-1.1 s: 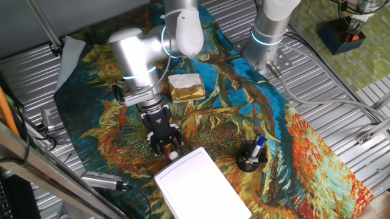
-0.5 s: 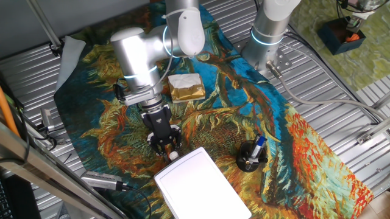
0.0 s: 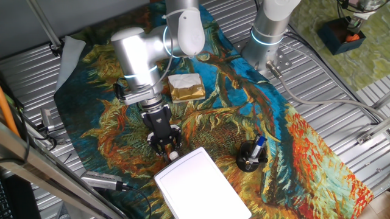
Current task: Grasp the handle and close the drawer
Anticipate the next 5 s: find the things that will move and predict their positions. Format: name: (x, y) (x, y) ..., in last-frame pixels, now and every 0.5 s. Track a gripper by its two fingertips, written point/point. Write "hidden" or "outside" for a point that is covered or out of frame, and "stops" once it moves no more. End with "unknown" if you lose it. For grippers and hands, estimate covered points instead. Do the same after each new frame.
gripper: (176, 158)/(170, 160) (176, 158)/(170, 161) (176, 159)/(171, 162) (176, 161)/(170, 163) (176, 162)/(171, 164) (176, 162)/(171, 164) (176, 162)/(171, 164) (176, 162)/(170, 164) (179, 160)/(167, 165) (182, 150)/(160, 159) (175, 137)/(152, 149)

